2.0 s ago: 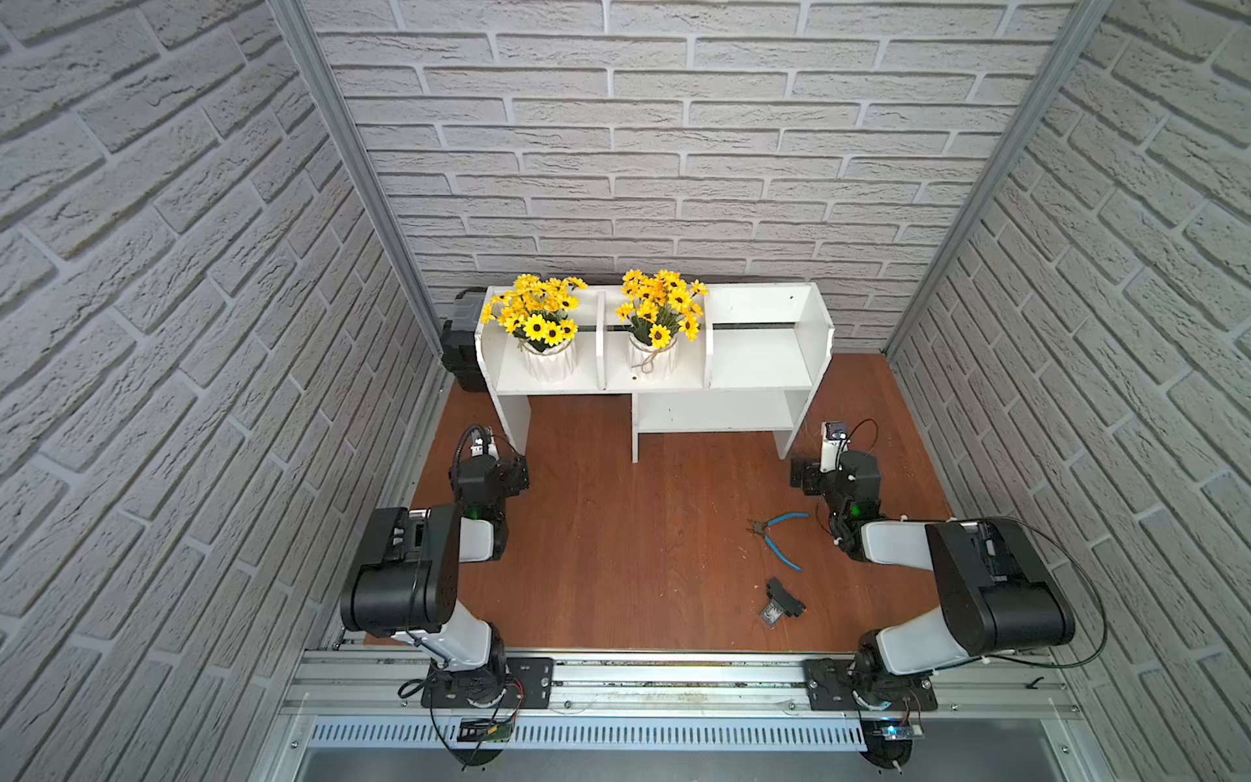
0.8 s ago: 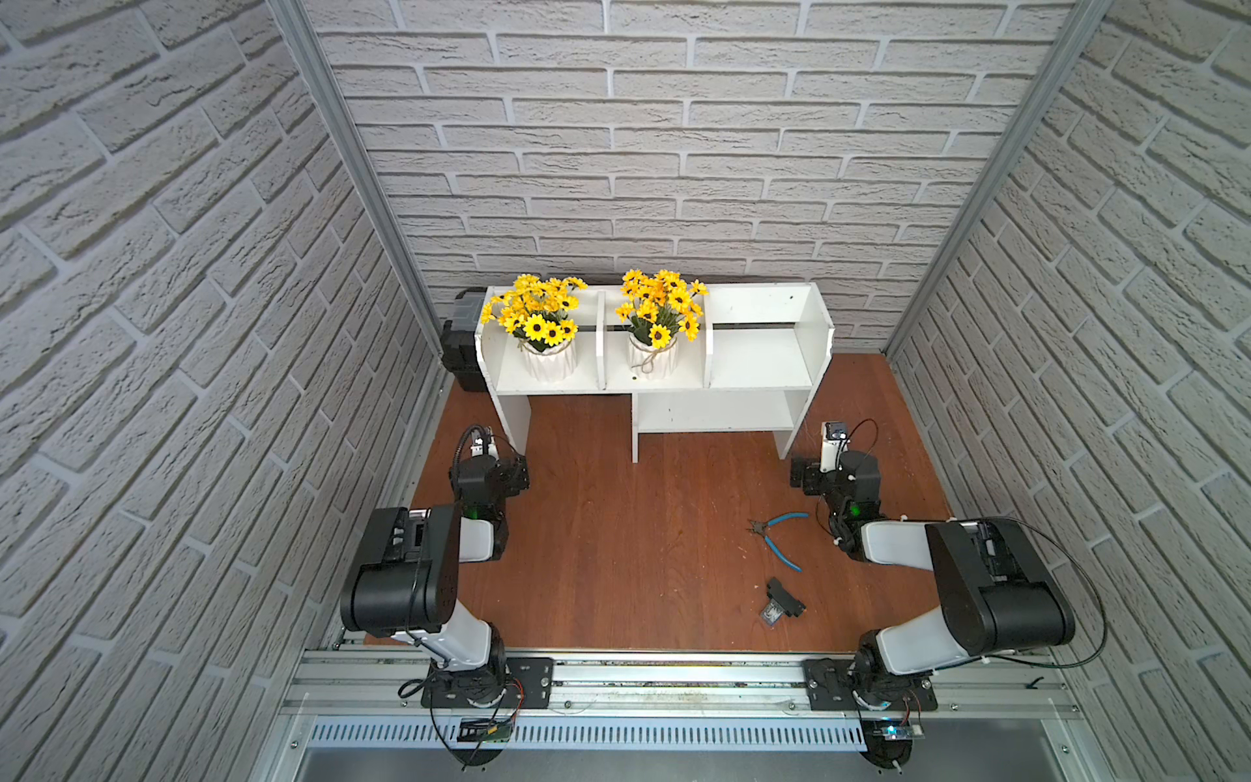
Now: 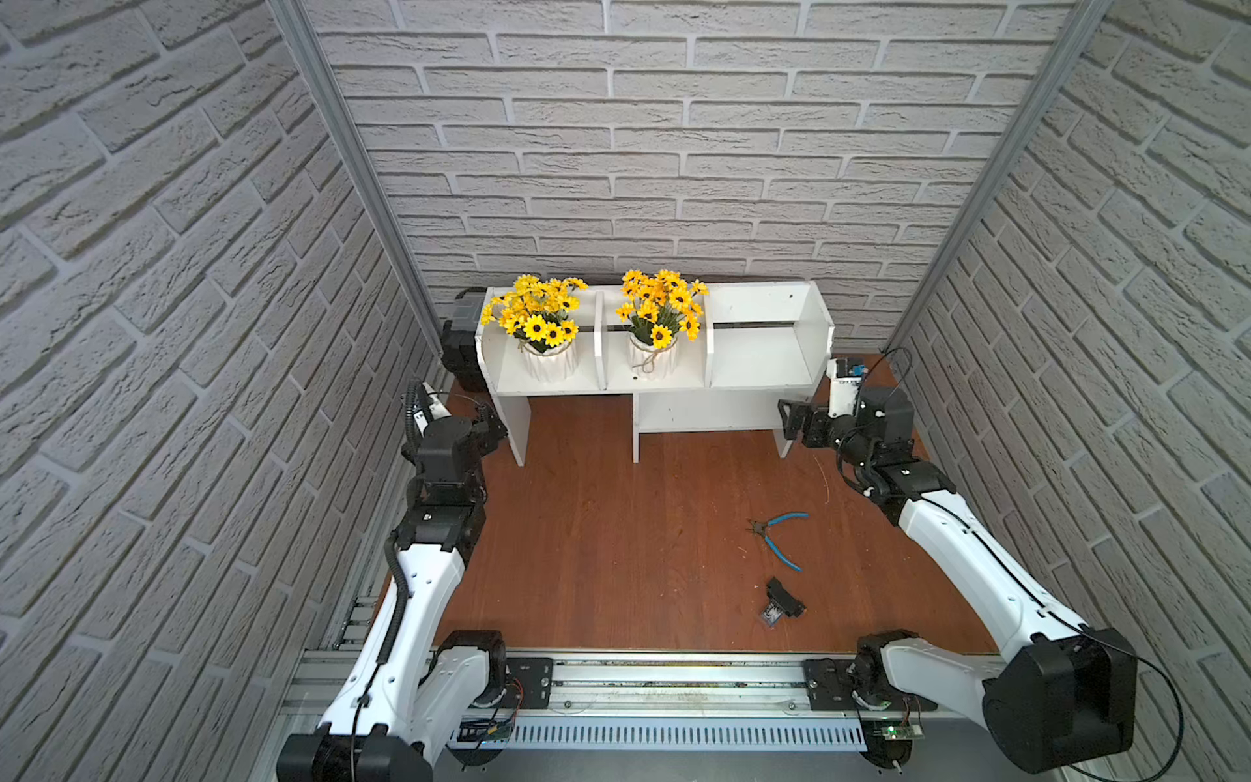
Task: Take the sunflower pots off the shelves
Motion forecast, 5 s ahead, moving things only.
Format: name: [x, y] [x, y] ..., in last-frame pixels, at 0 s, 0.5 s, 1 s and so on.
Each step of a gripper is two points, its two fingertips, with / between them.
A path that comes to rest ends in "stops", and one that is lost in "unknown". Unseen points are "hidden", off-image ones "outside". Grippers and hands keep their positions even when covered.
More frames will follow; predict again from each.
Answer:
robot's left gripper: [429, 429]/[480, 402] [480, 418]/[538, 406] [493, 409]/[551, 404] [525, 378]/[580, 375] [518, 367]/[574, 363] [518, 366]/[571, 361] [511, 359]/[562, 352] [511, 352]/[561, 345] [509, 347]/[558, 339] [513, 347]/[561, 342] [520, 354]/[570, 353]
robot's right gripper: [779, 404]/[825, 403] [771, 421]/[816, 416] [717, 429]/[758, 406] [718, 448]/[761, 425] [710, 453]/[752, 430] stops

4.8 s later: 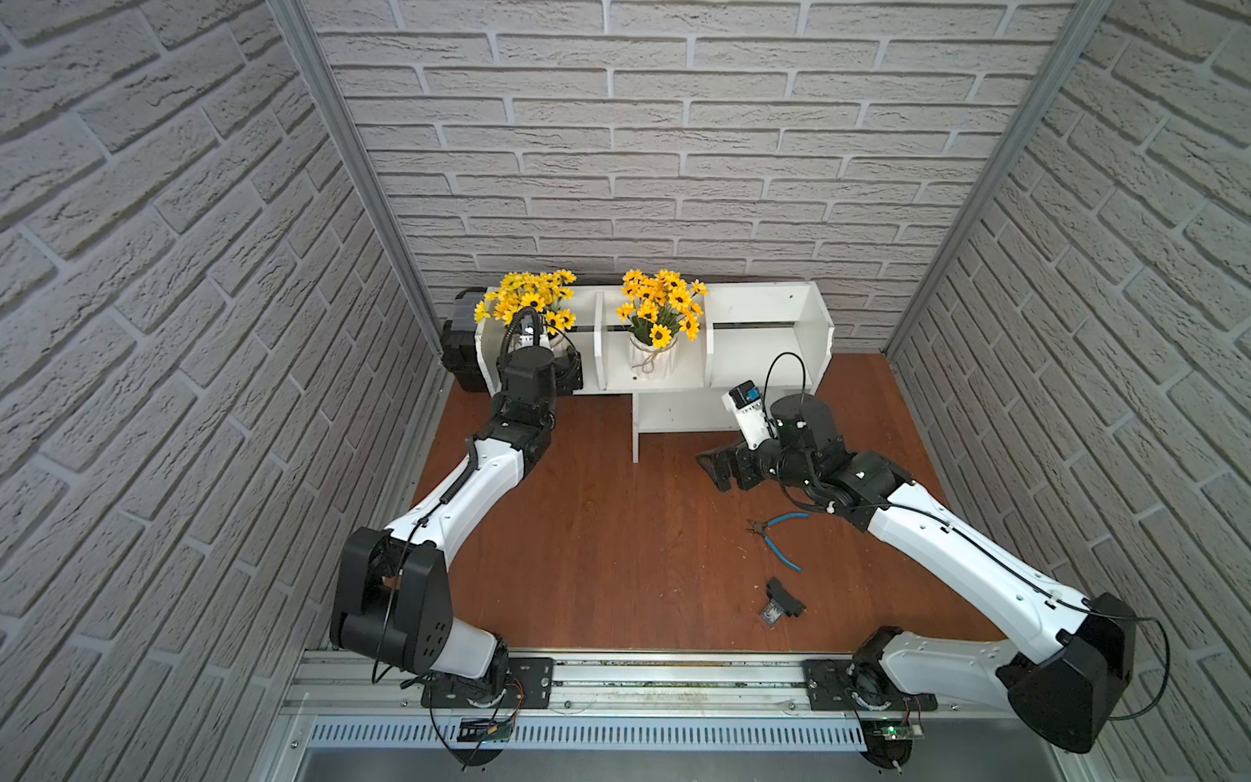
yellow sunflower pot: [530, 319] [526, 317] [536, 332] [582, 385] [630, 428] [683, 457] [729, 465] [742, 471] [741, 472] [736, 476] [733, 481]
robot's left gripper: [519, 352]/[568, 349] [513, 352]/[567, 352] [524, 371]/[581, 379] [568, 428]/[617, 447] [611, 469]/[653, 496] [647, 478]/[686, 506] [709, 473]/[747, 504] [709, 483]/[747, 510] stops
robot's right gripper: [698, 459]/[738, 435] [714, 454]/[758, 432] [743, 448]/[789, 432] [757, 450]/[803, 439] [768, 450]/[816, 444] [837, 437]/[890, 451] stops

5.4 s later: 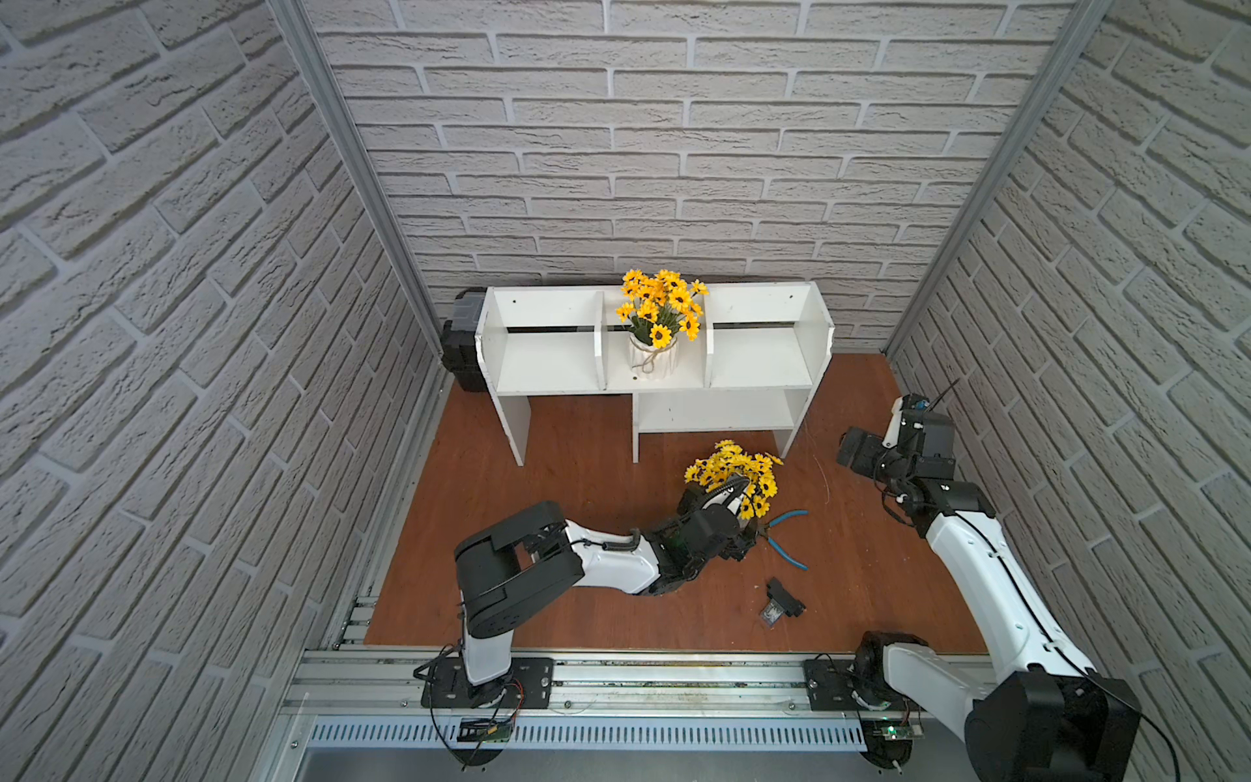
robot's left gripper: [711, 491]/[753, 520] [686, 451]/[736, 480] [550, 377]/[611, 386] [455, 390]/[522, 382] [455, 409]/[520, 400] stops
robot's right gripper: [843, 438]/[892, 456] [796, 426]/[846, 427] [737, 441]/[779, 417] [652, 444]/[694, 409] [609, 409]/[659, 384] [614, 371]/[668, 355] [621, 354]/[674, 344] [623, 347]/[673, 341] [624, 339]/[671, 334] [625, 339]/[669, 332] [628, 351]/[672, 336]

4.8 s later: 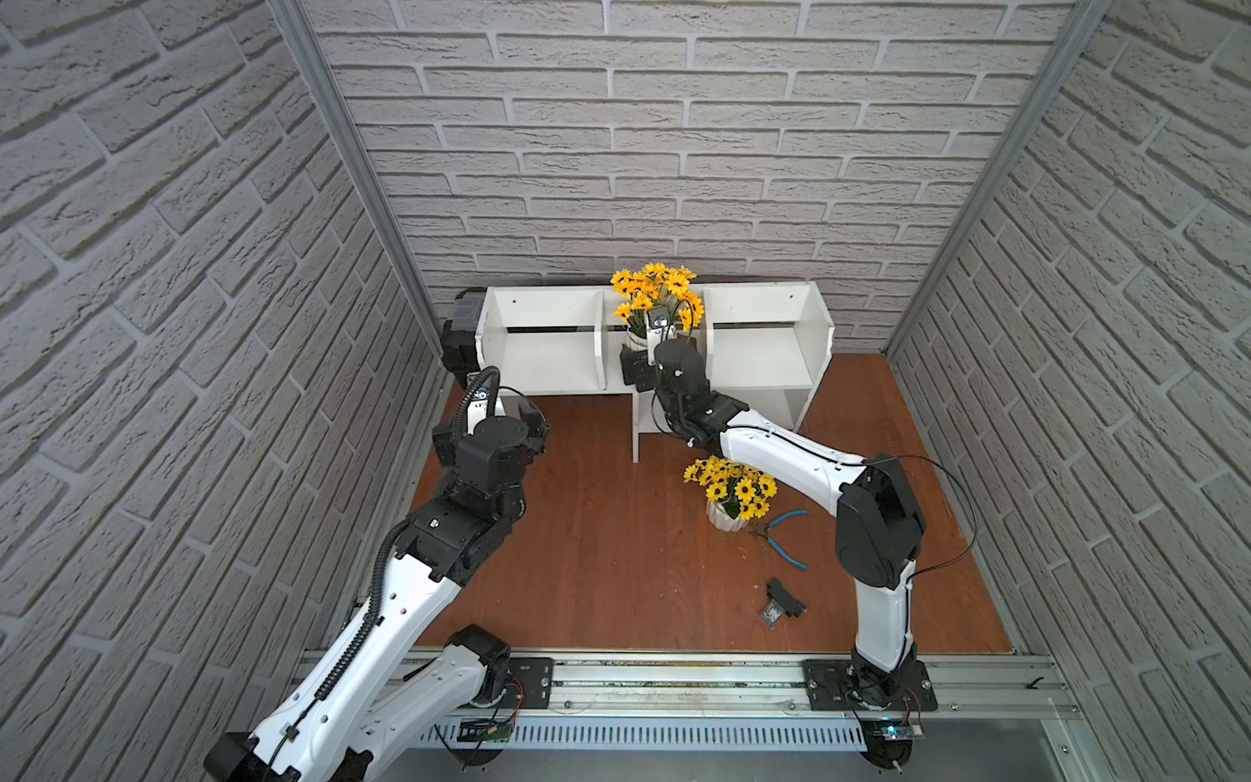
orange-yellow sunflower pot: [655, 313] [671, 300] [670, 327] [623, 411] [569, 441] [529, 461] [522, 470] [529, 476] [540, 491] [547, 499] [550, 501]
robot's left gripper: [455, 416]/[518, 406] [454, 416]/[518, 406] [429, 390]/[496, 376] [402, 390]/[472, 372] [392, 388]/[463, 368] [393, 387]/[464, 369] [398, 389]/[468, 371] [402, 394]/[472, 377] stops
robot's right gripper: [626, 345]/[671, 335] [635, 355]/[680, 334] [653, 390]/[692, 357] [617, 479]/[644, 439] [572, 511]/[594, 471] [525, 508]/[547, 471] [526, 516]/[549, 481] [528, 524]/[552, 488] [536, 547]/[562, 506] [546, 554]/[572, 513] [548, 545]/[575, 501]

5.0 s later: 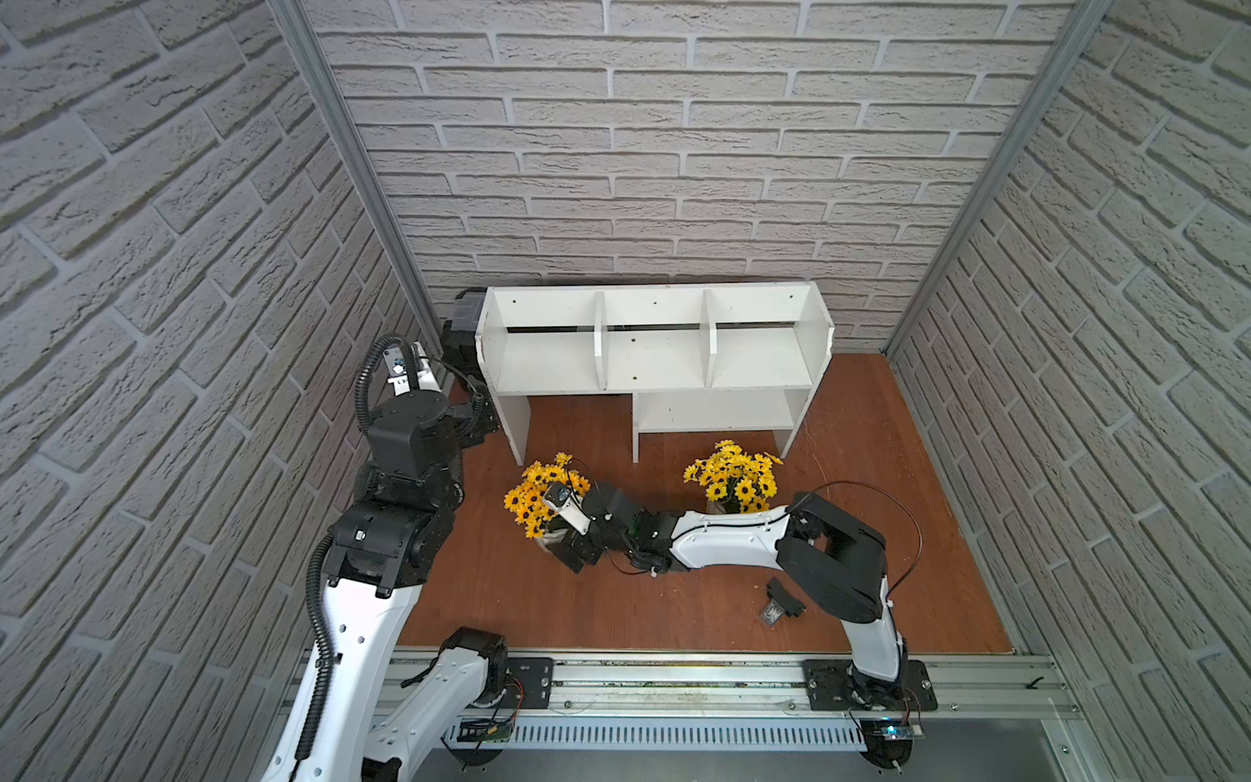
robot's left gripper: [400, 399]/[470, 381] [416, 394]/[485, 380] [443, 384]/[509, 376] [473, 382]/[535, 381] [470, 420]/[530, 415] [443, 454]/[501, 439] [448, 462]/[502, 451] [444, 457]/[497, 447] [469, 456]/[517, 453] [482, 461]/[528, 460] [478, 461]/[523, 459]
robot's right gripper: [548, 546]/[574, 503] [565, 494]/[599, 444] [648, 424]/[691, 384] [727, 390]/[780, 359] [801, 406]/[862, 393] [815, 428]/[873, 428] [811, 446]/[863, 445] [805, 440]/[855, 438] [803, 445]/[852, 445] [795, 455]/[842, 454] [788, 456]/[833, 452]

